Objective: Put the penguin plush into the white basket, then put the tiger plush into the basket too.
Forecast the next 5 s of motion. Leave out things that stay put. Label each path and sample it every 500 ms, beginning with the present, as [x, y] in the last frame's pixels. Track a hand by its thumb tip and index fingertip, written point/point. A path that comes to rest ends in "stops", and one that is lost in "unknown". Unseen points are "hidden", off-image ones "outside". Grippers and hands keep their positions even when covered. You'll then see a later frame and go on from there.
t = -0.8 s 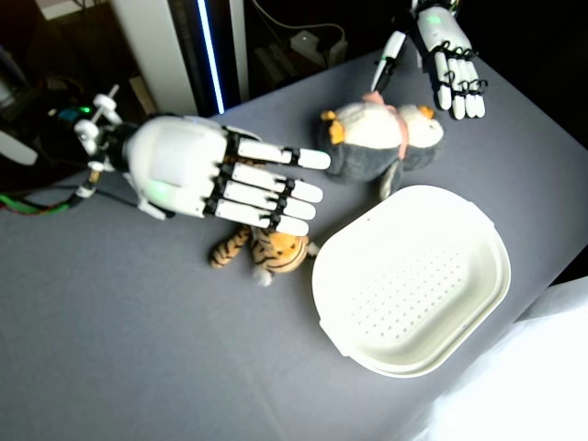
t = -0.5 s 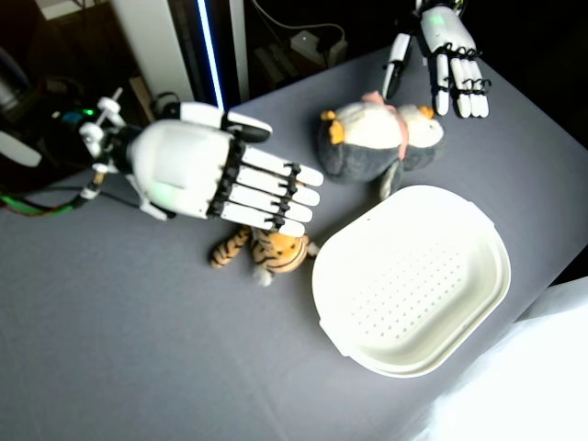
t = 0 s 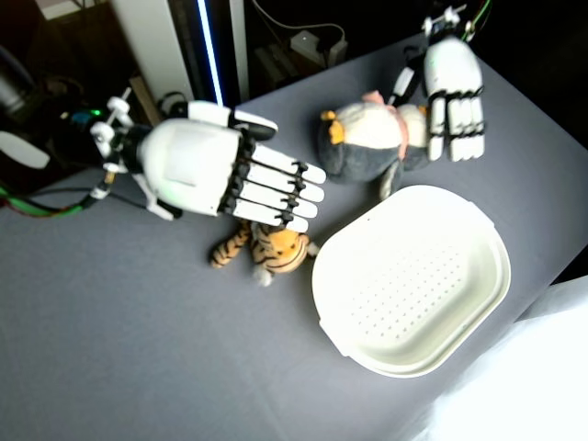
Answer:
grey and white penguin plush: [379, 142] [384, 148] [413, 159] [441, 171] [456, 196] [454, 210] stops
orange striped tiger plush: [252, 216] [252, 216] [252, 216] [252, 216] [252, 216] [252, 216] [252, 216] [252, 216] [246, 211] [342, 226] [377, 278]
left robot hand: [275, 130]/[322, 176] [275, 133]/[322, 175] [275, 134]/[322, 177] [275, 135]/[322, 178] [273, 138]/[320, 181] [271, 150]/[322, 172] [220, 107]/[291, 104] [231, 165]/[283, 174] [231, 179]/[255, 182] [311, 188]/[350, 175] [358, 185]/[427, 197]
right robot hand: [390, 107]/[434, 158] [395, 116]/[431, 181] [421, 121]/[464, 180] [447, 127]/[497, 180] [460, 152]/[510, 198] [440, 171]/[532, 216] [393, 112]/[482, 128] [396, 88]/[491, 74] [393, 85]/[486, 73] [390, 80]/[484, 62] [386, 85]/[474, 79]

